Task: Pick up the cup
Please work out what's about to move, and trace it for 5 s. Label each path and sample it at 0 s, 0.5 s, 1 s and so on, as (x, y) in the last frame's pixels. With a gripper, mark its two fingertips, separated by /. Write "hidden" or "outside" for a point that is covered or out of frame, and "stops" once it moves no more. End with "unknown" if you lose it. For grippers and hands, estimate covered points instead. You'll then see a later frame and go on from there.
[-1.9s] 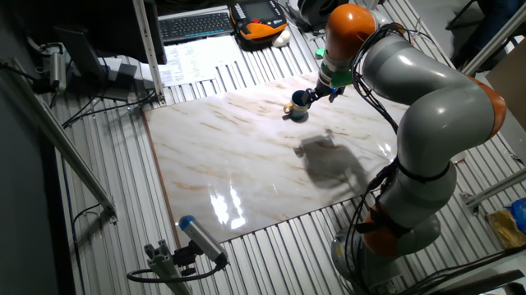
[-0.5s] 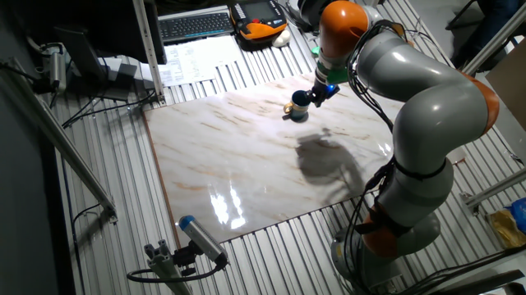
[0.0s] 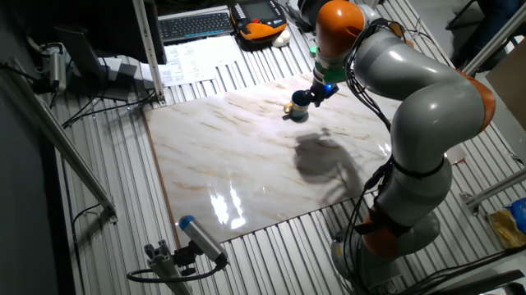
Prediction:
gripper: (315, 105)/(315, 105) (315, 105)/(315, 105) (314, 105)/(314, 105) (313, 105)/(313, 105) (312, 105)/(312, 105) (309, 103)/(309, 103) (305, 100)/(305, 100) (300, 99)/(300, 99) (293, 103)/(293, 103) stops

